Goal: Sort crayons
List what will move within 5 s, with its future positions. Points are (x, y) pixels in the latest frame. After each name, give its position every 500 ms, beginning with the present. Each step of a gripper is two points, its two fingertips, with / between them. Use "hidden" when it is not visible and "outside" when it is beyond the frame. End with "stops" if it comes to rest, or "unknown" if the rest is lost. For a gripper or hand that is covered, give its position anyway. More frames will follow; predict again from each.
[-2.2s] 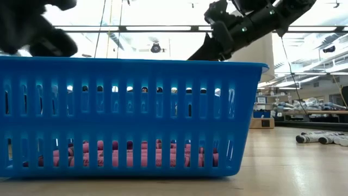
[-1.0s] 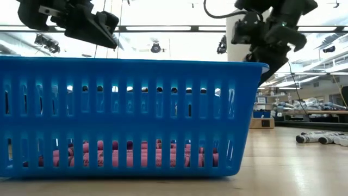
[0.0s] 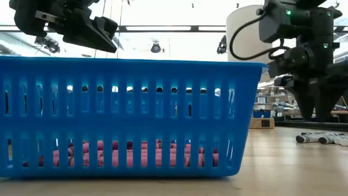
gray crayon: (318, 133) (318, 133) (318, 133) (310, 133) (286, 126) hidden hidden hidden hidden (194, 66) (165, 23)
robot's left gripper: (115, 49)/(113, 49) (114, 50)/(112, 50) (114, 50)/(112, 50) (114, 51)/(112, 50) (111, 55)/(109, 55) (107, 61)/(105, 60) (105, 60)/(103, 59) (103, 62)/(101, 61) (103, 63)/(101, 62) (103, 63)/(101, 62) (111, 61)/(106, 59)
robot's right gripper: (320, 121)/(308, 120) (324, 137)/(311, 134) (323, 138)/(312, 136) (315, 137)/(313, 137) (289, 128)/(287, 128) (256, 110)/(255, 110) (223, 93)/(222, 93) (222, 92)/(221, 92) (220, 91)/(219, 91) (198, 71)/(197, 72) (167, 29)/(167, 30)

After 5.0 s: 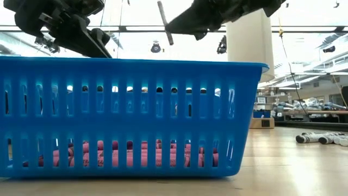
gray crayon: (165, 23) (158, 1) hidden hidden hidden hidden (114, 25) (86, 35) (59, 46) (37, 55) hidden
robot's left gripper: (111, 61)/(106, 59) (120, 51)/(113, 47) (133, 29)/(128, 23) (122, 33)/(114, 26) (121, 15)/(112, 6) (123, 12)/(113, 3) (125, 7)/outside (127, 9)/(125, 7) (110, 22)/(108, 20) (45, 57)/(42, 54) (13, 78)/(9, 75)
robot's right gripper: (167, 29)/(167, 30) outside outside outside (118, 11)/(118, 12) (120, 24)/(120, 25) (120, 24)/(121, 25) (121, 26)/(121, 27) (125, 29)/(128, 34) (142, 60)/(144, 61) (142, 60)/(144, 61)

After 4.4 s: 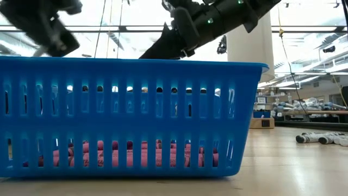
robot's left gripper: (58, 48)/(56, 45) (18, 73)/(14, 70) (2, 97)/outside (6, 104)/outside (39, 71)/(23, 65) (94, 59)/(87, 60) (104, 59)/(99, 61) (107, 58)/(101, 60) stops
robot's right gripper: (141, 59)/(144, 60) (142, 60)/(144, 61) (142, 60)/(144, 61) (142, 60)/(144, 61) (153, 68)/(155, 67) (193, 81)/(193, 80) (258, 107)/(251, 106) (307, 115)/(297, 115) (326, 114)/(315, 112) (337, 126)/(325, 124) (321, 133)/(311, 130)

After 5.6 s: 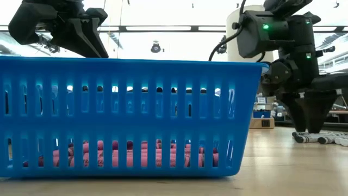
gray crayon: (310, 134) (302, 133) (276, 125) hidden (154, 38) (144, 11) (135, 12) (92, 30) (66, 41) hidden hidden
robot's left gripper: (107, 57)/(101, 60) (106, 58)/(100, 61) (106, 58)/(100, 61) (110, 65)/(104, 66) (131, 53)/(128, 51) (147, 27)/(145, 23) (152, 21)/(151, 20) (132, 35)/(131, 34) (18, 75)/(14, 72) outside outside
robot's right gripper: (311, 136)/(301, 134) (291, 136)/(289, 135) (262, 125)/(262, 124) (187, 83)/(187, 83) (150, 24)/(150, 24) outside outside (150, 10)/(151, 12) (161, 36)/(162, 36) (161, 37)/(163, 37) (164, 43)/(165, 42)

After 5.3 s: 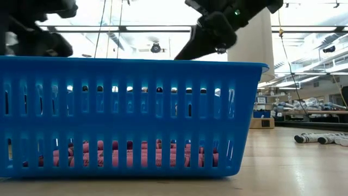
gray crayon: (322, 135) (322, 135) (322, 135) (320, 135) (315, 134) (300, 130) (281, 124) (261, 117) (213, 76) (159, 26) (152, 1)
robot's left gripper: (30, 73)/(3, 58) (85, 74)/(71, 71) (93, 71)/(80, 70) (97, 69)/(84, 68) (97, 69)/(84, 68) (97, 69)/(84, 68) (97, 69)/(84, 68) (113, 55)/(103, 54) (127, 47)/(120, 44) (139, 39)/(135, 35) (157, 10)/(156, 1)
robot's right gripper: (175, 59)/(175, 59) (221, 95)/(216, 94) (301, 116)/(292, 116) (322, 130)/(312, 129) (315, 133)/(306, 131) (317, 135)/(309, 133) (312, 141)/(309, 140) (268, 122)/(268, 121) (190, 79)/(190, 78) (158, 22)/(158, 22) outside

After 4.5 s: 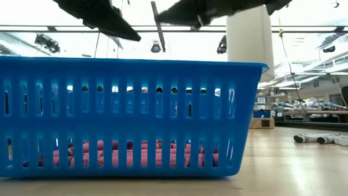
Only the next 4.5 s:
gray crayon: (159, 26) (152, 1) (151, 2) (150, 2) (115, 33) (74, 53) (41, 54) (21, 55) hidden hidden
robot's left gripper: (139, 39)/(135, 35) (157, 10)/(156, 1) (164, 5)/(164, 2) (162, 10)/(162, 9) (122, 50)/(121, 49) (71, 74)/(70, 73) (29, 71)/(26, 69) (3, 98)/outside outside outside
robot's right gripper: (158, 22)/(158, 22) outside outside outside (157, 26)/(159, 28) (158, 30)/(159, 33) stops

